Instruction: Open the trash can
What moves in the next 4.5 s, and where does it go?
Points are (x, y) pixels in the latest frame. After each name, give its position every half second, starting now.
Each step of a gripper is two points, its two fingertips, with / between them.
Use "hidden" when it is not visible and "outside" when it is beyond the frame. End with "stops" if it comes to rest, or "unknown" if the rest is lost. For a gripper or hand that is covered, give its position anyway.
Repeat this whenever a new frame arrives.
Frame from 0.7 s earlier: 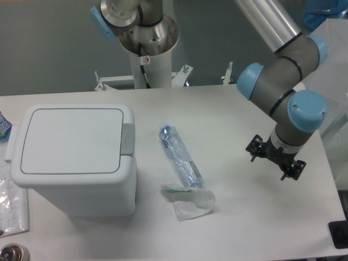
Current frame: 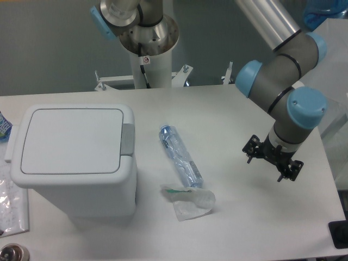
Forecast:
white trash can lid: (72, 141) (72, 141) (72, 141) (72, 141) (72, 141) (72, 141) (44, 121) (20, 120) stops
gripper: (279, 179)/(251, 162) (268, 181)/(235, 166) (235, 182)/(198, 167) (192, 177)/(155, 158) (170, 159)/(134, 141) (169, 163)/(133, 144) (169, 163)/(133, 145) (185, 162)/(147, 144) (247, 176)/(208, 162) (290, 194)/(254, 177)

